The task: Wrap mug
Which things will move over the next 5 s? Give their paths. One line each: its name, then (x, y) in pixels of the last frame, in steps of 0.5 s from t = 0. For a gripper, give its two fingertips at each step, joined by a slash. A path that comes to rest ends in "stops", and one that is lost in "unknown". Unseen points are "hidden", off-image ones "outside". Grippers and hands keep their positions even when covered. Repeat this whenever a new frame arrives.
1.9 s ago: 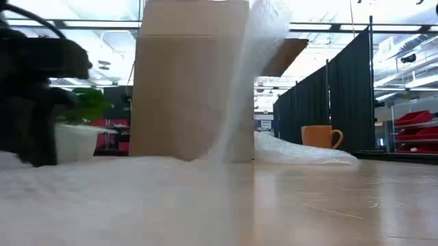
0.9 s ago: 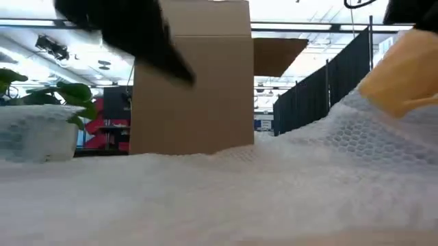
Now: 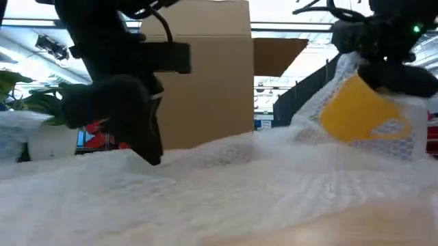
yellow mug: (363, 111) (354, 137) (359, 138) (361, 137) (362, 137) (362, 137) (362, 138) (360, 138) (344, 137) (337, 135) (337, 136)
bubble wrap sheet: (216, 175) (205, 181) (205, 181) (209, 181) (209, 181) (209, 181) (209, 181) (207, 181) (201, 180) stops
left gripper: (157, 165)/(162, 156) (206, 125)/(203, 122) (229, 116)/(227, 113) (229, 118)/(227, 115) (259, 104)/(257, 101) (288, 89)/(285, 86) (314, 74)/(310, 71) (334, 69)/(329, 66) (330, 104)/(320, 101) (328, 118)/(316, 115) (327, 118)/(316, 115)
right gripper: (361, 77)/(352, 67) (372, 122)/(359, 105) (383, 128)/(368, 105) (391, 115)/(360, 90) (394, 78)/(378, 63) (396, 66)/(390, 57) (397, 90)/(394, 83) (393, 112)/(392, 107) (369, 125)/(369, 117) (361, 131)/(363, 122) (373, 122)/(373, 115)

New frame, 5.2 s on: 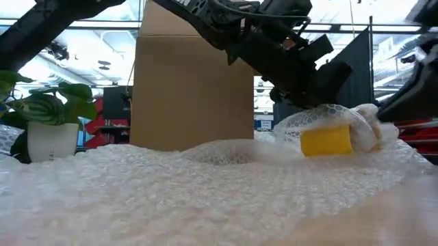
yellow mug: (337, 136) (337, 134) (337, 133) (339, 133) (343, 137) (348, 140) (337, 139) (326, 138) (329, 138) (342, 139) (343, 136)
bubble wrap sheet: (202, 180) (199, 178) (197, 176) (196, 175) (199, 176) (202, 176) (195, 176) (188, 176) (191, 178) (202, 182) (202, 180)
cardboard box: (193, 82) (193, 82) (193, 82) (191, 82) (185, 82) (180, 82) stops
left gripper: (327, 118)/(315, 115) (325, 109)/(316, 106) (323, 100)/(316, 96) (318, 102)/(311, 98) (306, 120)/(299, 117) (294, 139)/(287, 135) (297, 135)/(288, 132) (300, 131)/(290, 128) (301, 128)/(292, 125) (300, 124)/(293, 121) (293, 114)/(289, 111)
right gripper: (378, 118)/(377, 112) (366, 126)/(366, 120) (355, 134)/(356, 128) (350, 138)/(352, 132) (358, 138)/(358, 132) (365, 137)/(365, 131) (354, 138)/(354, 132) (344, 139)/(344, 133) (365, 130)/(364, 125) (407, 115)/(404, 111) (400, 125)/(397, 118)

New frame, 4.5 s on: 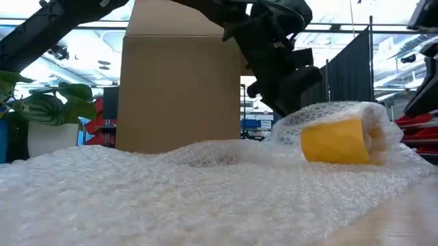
yellow mug: (342, 139) (343, 136) (343, 133) (335, 132) (311, 133) (286, 140) (302, 132) (314, 135) (307, 133) (311, 135) (310, 136)
bubble wrap sheet: (202, 182) (202, 180) (202, 176) (197, 171) (175, 170) (163, 174) (191, 179) (196, 180) (192, 180) stops
left gripper: (300, 124)/(293, 121) (293, 114)/(289, 111) (295, 111)/(291, 108) (325, 135)/(312, 133) (327, 151)/(314, 148) (318, 140)/(309, 137) (249, 99)/(245, 96) (233, 133)/(229, 131) (236, 148)/(231, 144) (233, 121)/(228, 119) (243, 96)/(235, 97)
right gripper: (407, 115)/(404, 111) (400, 125)/(397, 118) (392, 133)/(389, 123) (374, 131)/(371, 120) (337, 131)/(339, 118) (317, 127)/(319, 118) (334, 103)/(320, 90) (354, 109)/(335, 93) (351, 100)/(329, 81) (361, 96)/(342, 86) (377, 122)/(372, 103)

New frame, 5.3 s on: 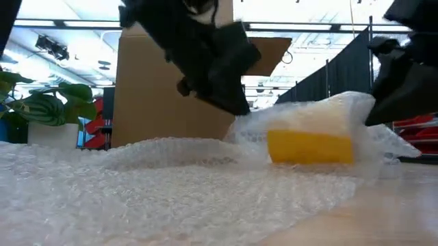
yellow mug: (310, 135) (302, 135) (283, 131) (281, 133) (281, 134) (281, 134) (280, 135) (280, 136) (286, 137) (293, 137) (293, 137)
bubble wrap sheet: (185, 179) (181, 182) (168, 177) (168, 173) (168, 171) (168, 172) (168, 174) (168, 176) (169, 177) stops
left gripper: (248, 114)/(240, 115) (246, 141)/(240, 139) (236, 142)/(231, 139) (232, 144)/(227, 141) (229, 146)/(225, 142) (227, 147)/(223, 144) (224, 149)/(220, 146) (222, 151)/(218, 148) (231, 146)/(227, 142) (239, 138)/(234, 135) (238, 137)/(233, 135)
right gripper: (365, 124)/(367, 107) (340, 124)/(333, 108) (311, 141)/(309, 127) (328, 127)/(324, 116) (335, 121)/(332, 112) (331, 125)/(329, 116) (324, 134)/(323, 121) (331, 142)/(326, 129) (331, 148)/(327, 137) (302, 152)/(313, 131) (301, 151)/(313, 131)

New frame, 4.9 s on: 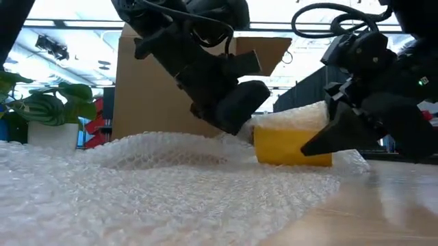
yellow mug: (293, 137) (293, 137) (293, 137) (293, 137) (293, 137) (295, 134) (294, 134) (286, 123) (281, 116) (274, 108) (270, 115)
bubble wrap sheet: (169, 180) (169, 180) (169, 180) (169, 180) (169, 180) (168, 179) (166, 179) (164, 176) (167, 178) (162, 171) (144, 162)
left gripper: (238, 137)/(233, 135) (238, 137)/(233, 135) (238, 137)/(233, 135) (238, 137)/(233, 135) (238, 137)/(233, 135) (242, 136)/(237, 134) (220, 103)/(217, 100) (209, 126)/(205, 123) (205, 153)/(200, 150) outside (243, 49)/(238, 52)
right gripper: (301, 151)/(313, 131) (301, 151)/(313, 131) (301, 151)/(313, 131) (300, 151)/(312, 131) (299, 150)/(312, 130) (302, 151)/(313, 130) (301, 151)/(312, 130) (290, 135)/(301, 119) (284, 128)/(295, 113) (284, 127)/(289, 110) (292, 135)/(286, 114)

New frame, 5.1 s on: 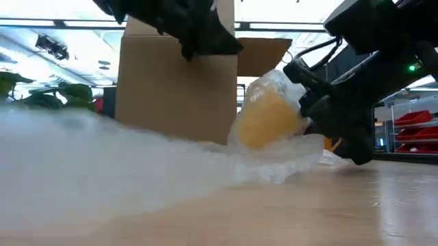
yellow mug: (269, 118) (267, 121) (265, 125) (259, 127) (248, 121) (238, 116) (228, 117) (220, 115) (222, 116) (218, 123) (209, 121)
bubble wrap sheet: (140, 160) (151, 167) (161, 174) (158, 174) (162, 162) (162, 154) (157, 154) (154, 153) (153, 154) (151, 156) (147, 156)
left gripper: (243, 49)/(238, 52) (249, 75)/(244, 78) (255, 102)/(250, 104) (251, 102)/(247, 103) (245, 90)/(242, 88) (238, 82)/(236, 77) (230, 83)/(229, 77) (222, 78)/(223, 71) (226, 80)/(227, 72) (218, 87)/(219, 80) (211, 83)/(214, 76)
right gripper: (294, 137)/(285, 115) (295, 140)/(284, 120) (296, 144)/(282, 124) (297, 147)/(282, 128) (296, 149)/(283, 129) (304, 127)/(293, 104) (279, 49)/(280, 41) (268, 87)/(264, 79) (245, 124)/(245, 115) (269, 113)/(266, 103) (282, 76)/(282, 70)

